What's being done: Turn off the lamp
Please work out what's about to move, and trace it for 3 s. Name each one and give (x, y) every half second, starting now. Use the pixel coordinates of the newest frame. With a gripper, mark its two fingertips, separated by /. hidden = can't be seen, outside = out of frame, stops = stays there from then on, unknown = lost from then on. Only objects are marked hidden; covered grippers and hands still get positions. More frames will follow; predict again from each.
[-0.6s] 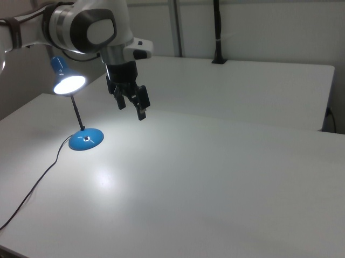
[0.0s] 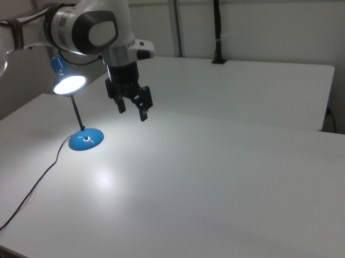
gripper: (145, 119)/(124, 112) (108, 123)/(107, 123) (87, 124)/(87, 124) (85, 136)/(84, 136) (88, 139)/(87, 139) (92, 141)/(91, 141) (125, 126)/(120, 125)

